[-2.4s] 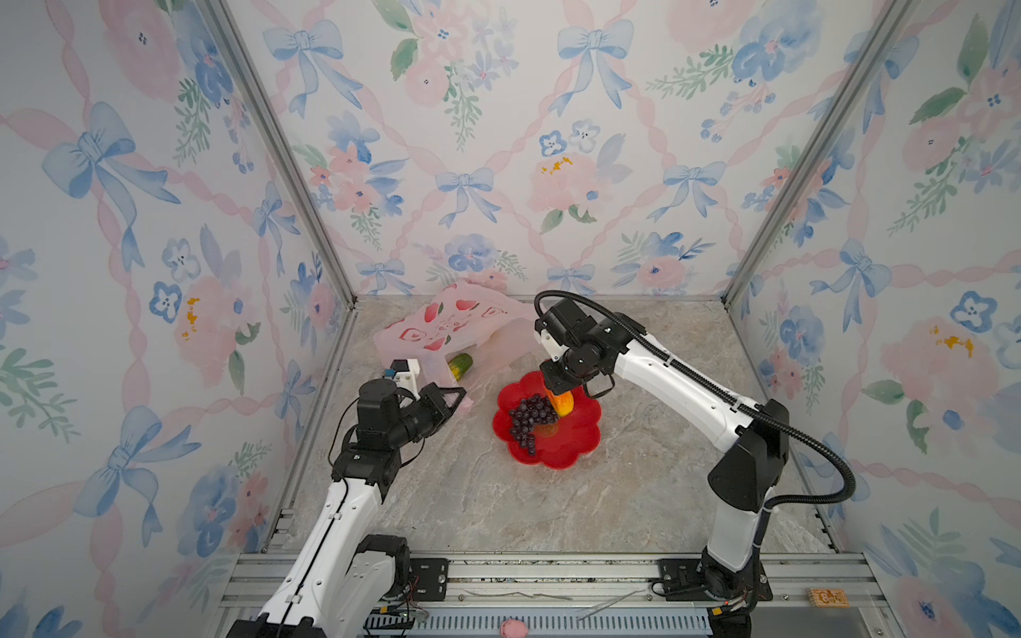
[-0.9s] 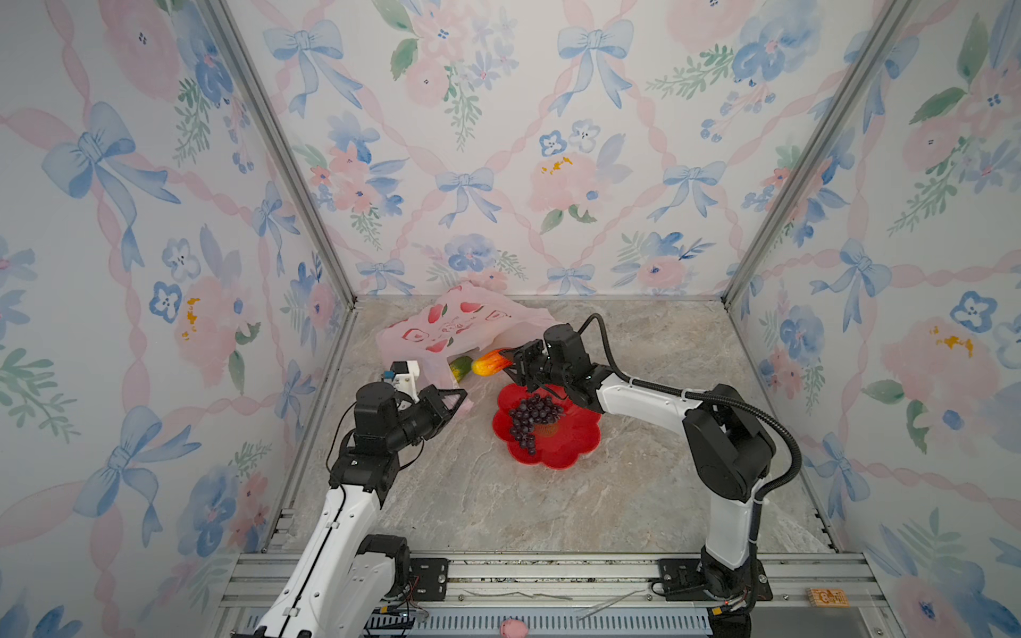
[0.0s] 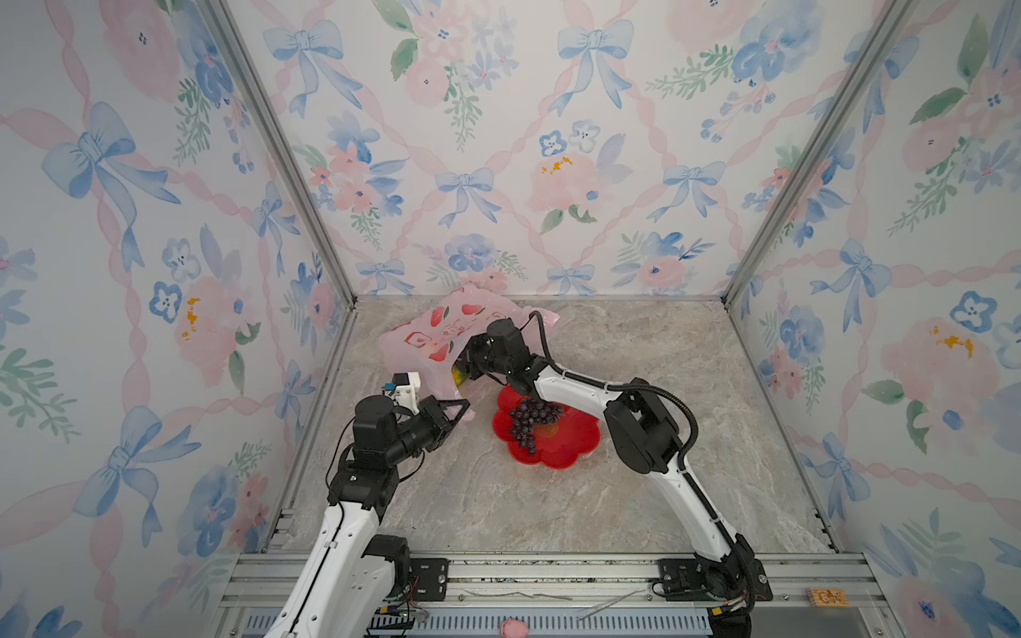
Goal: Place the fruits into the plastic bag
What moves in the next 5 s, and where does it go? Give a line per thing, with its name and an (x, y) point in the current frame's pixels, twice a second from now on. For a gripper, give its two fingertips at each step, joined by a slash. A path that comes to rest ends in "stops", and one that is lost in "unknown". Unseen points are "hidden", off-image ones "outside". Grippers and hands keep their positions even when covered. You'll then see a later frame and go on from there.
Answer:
robot's left gripper: (468, 404)/(468, 403) (470, 408)/(470, 408) (471, 409)/(471, 409) (469, 405)/(469, 405) (468, 399)/(469, 398) (465, 391)/(465, 390) (461, 385)/(462, 384) stops
robot's right gripper: (446, 342)/(447, 354) (436, 336)/(437, 349) (444, 327)/(444, 343) (448, 314)/(447, 339) (448, 320)/(448, 347) (443, 319)/(445, 347) (452, 338)/(460, 368) (478, 352)/(494, 380) (511, 388)/(539, 406) (542, 419)/(578, 413) (540, 432)/(557, 397)

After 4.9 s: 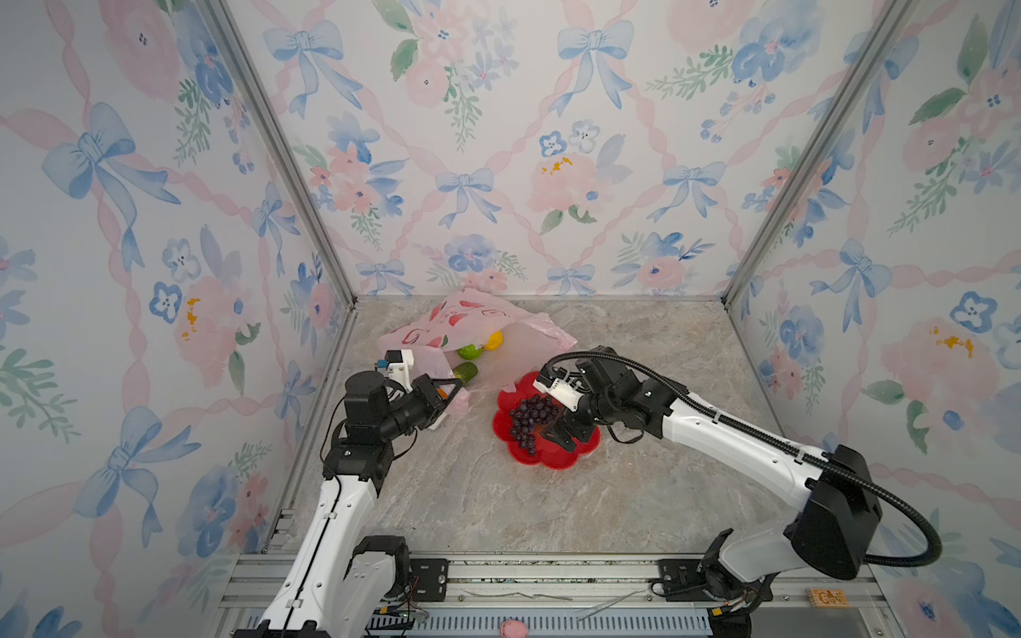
robot's right gripper: (543, 435)/(562, 401) (521, 408)/(549, 389) (522, 410)/(558, 419) (519, 410)/(554, 427) (517, 411)/(551, 429) (511, 409)/(546, 424) (523, 417)/(560, 427) (529, 416)/(564, 425) (533, 414)/(556, 421) (536, 417)/(545, 421) (527, 410)/(531, 413)

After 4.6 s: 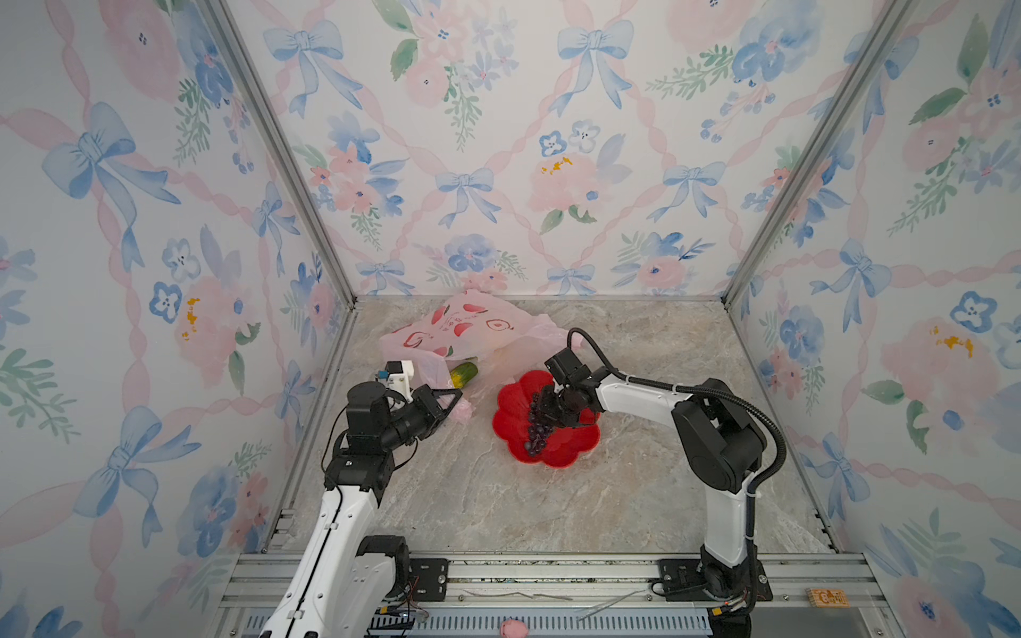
bunch of dark purple grapes: (542, 421) (539, 414) (536, 403) (532, 386) (513, 379) (497, 388) (489, 378) (488, 365) (489, 356) stops
robot's left gripper: (460, 393)/(460, 392) (460, 393)/(460, 392) (459, 389)/(460, 389) (459, 387)/(460, 386) (459, 384)/(460, 384) (460, 377)/(460, 376) (472, 381)/(473, 381) (486, 396)/(486, 396) (488, 397)/(489, 397) (487, 375)/(488, 375) (484, 366)/(485, 366)
robot's right gripper: (536, 416)/(543, 420) (527, 410)/(531, 412) (528, 397)/(530, 400) (526, 380)/(529, 383) (504, 363)/(506, 366) (486, 379)/(487, 383) (478, 369)/(480, 373) (476, 359)/(478, 363) (482, 347)/(484, 351) (485, 351)/(487, 355) (469, 359)/(473, 362)

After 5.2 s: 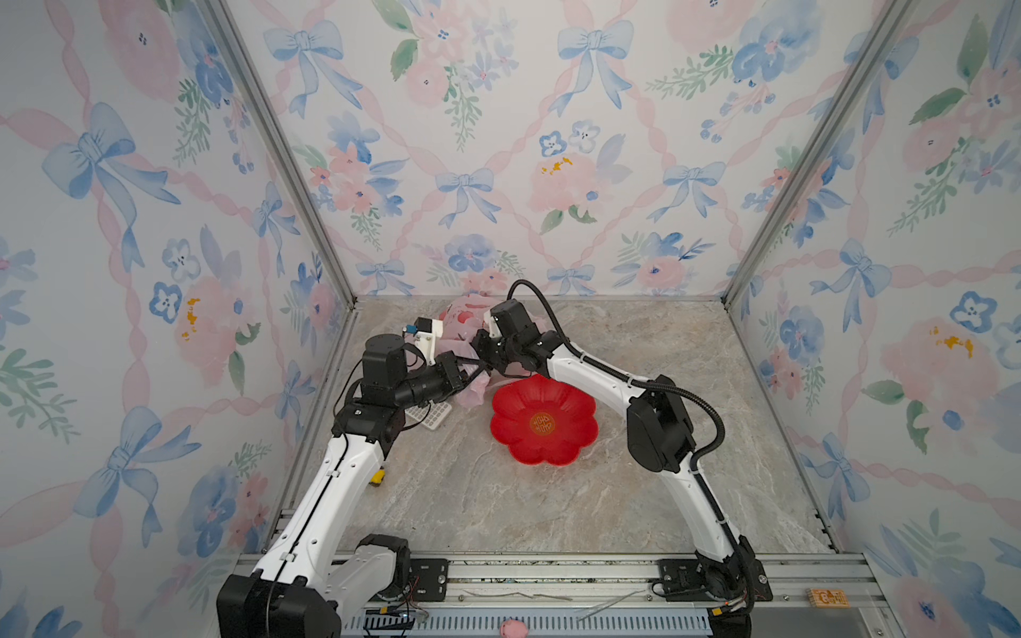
robot's left gripper: (484, 365)/(485, 365) (486, 373)/(486, 372) (482, 377)/(483, 376) (473, 372)/(474, 371) (463, 366)/(463, 366) (460, 359)/(460, 359) (459, 356)/(460, 356) stops
robot's right gripper: (460, 353)/(465, 356) (467, 343)/(472, 346) (460, 329)/(483, 349) (465, 337)/(490, 358) (472, 331)/(500, 351) (480, 352)/(510, 370) (506, 401)/(541, 405) (533, 405)/(568, 393) (545, 401)/(582, 387) (584, 366)/(619, 363) (570, 373)/(599, 357)

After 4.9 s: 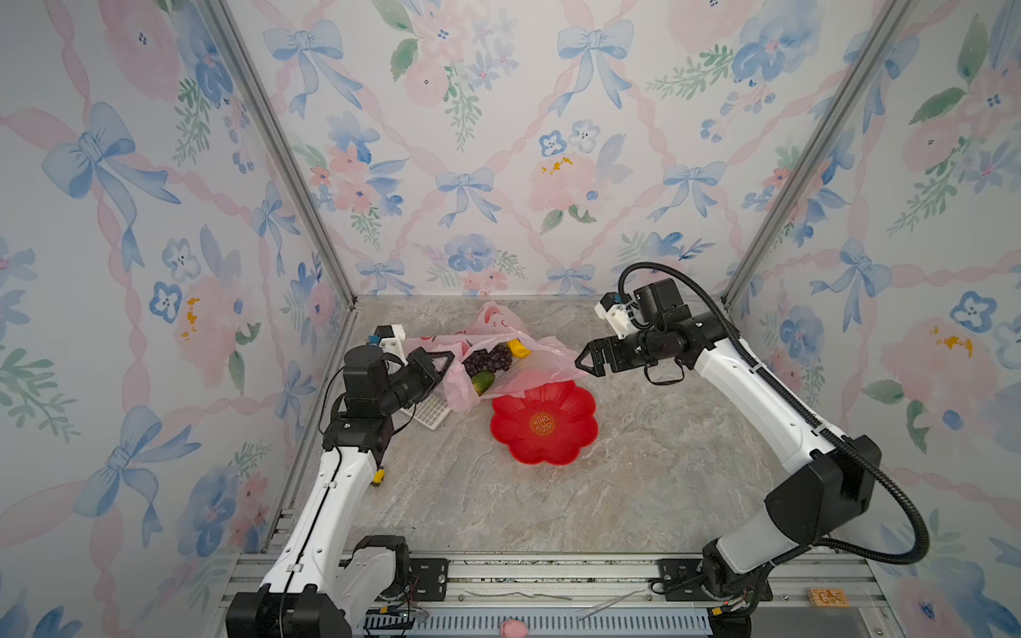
orange-yellow mango: (517, 348) (517, 348) (517, 348) (521, 346) (560, 341) (561, 325) (585, 318) (571, 341) (586, 337) (594, 347) hidden
bunch of dark purple grapes: (488, 360) (488, 360) (488, 360) (487, 362) hidden hidden hidden hidden (539, 349) hidden hidden
pink plastic bag: (493, 354) (493, 354) (493, 354) (492, 351) (509, 323) (512, 306) (532, 300) (529, 315) (549, 329) (553, 342) (552, 343)
robot's left gripper: (452, 355)/(453, 355) (453, 356)/(453, 355) (453, 357)/(453, 357) (449, 360)/(450, 359) (439, 273)/(440, 272) (462, 249)/(463, 248) (466, 239)/(466, 239) (484, 245)/(485, 244) (548, 284)/(548, 283) (604, 326)/(605, 325) (614, 339)/(623, 328)
robot's right gripper: (576, 365)/(607, 358) (557, 368)/(580, 346) (564, 370)/(571, 363) (561, 342)/(562, 342) (558, 255)/(559, 255) (559, 239)/(560, 239) (574, 227)/(575, 227) (579, 255)/(580, 255) (578, 274)/(579, 274) (564, 278)/(565, 279) (553, 275)/(557, 280)

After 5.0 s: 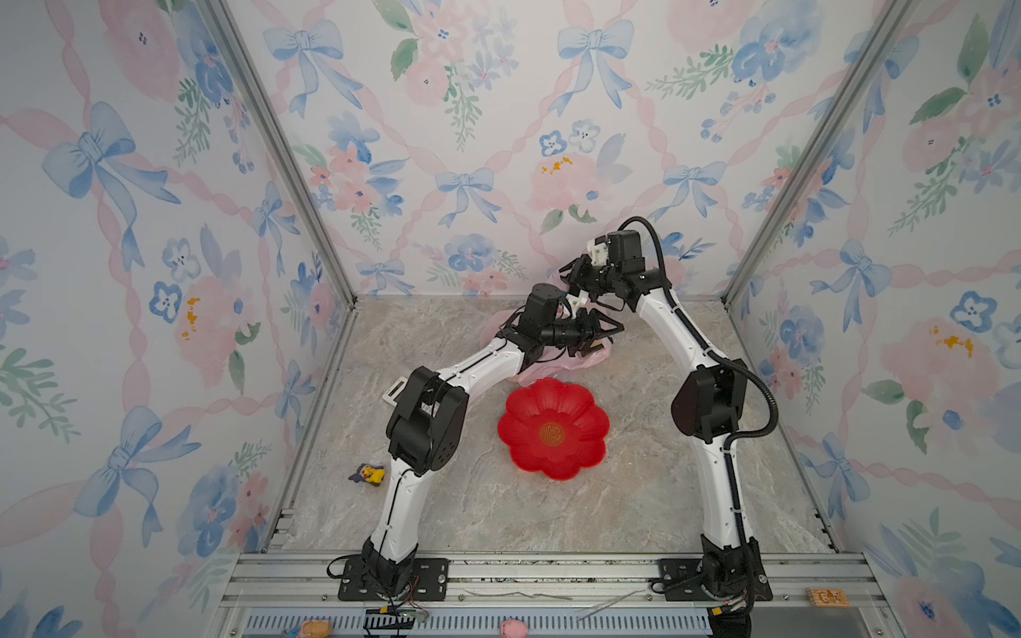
robot's left gripper: (613, 340)/(623, 328) (580, 330)/(601, 308) (546, 322)/(567, 301) (519, 317)/(539, 296) (495, 323)/(513, 301) (477, 337)/(493, 314) (465, 349)/(481, 327) (455, 364)/(471, 341) (451, 363)/(469, 339) (435, 356)/(457, 333) (384, 375)/(422, 363)
robot's right gripper: (552, 274)/(558, 281) (570, 275)/(588, 291) (603, 275)/(629, 290) (545, 320)/(571, 323) (527, 340)/(554, 338) (541, 365)/(565, 363) (605, 338)/(606, 338) (610, 346)/(613, 346) (598, 319)/(627, 325) (613, 313)/(644, 314) (641, 346)/(676, 340)

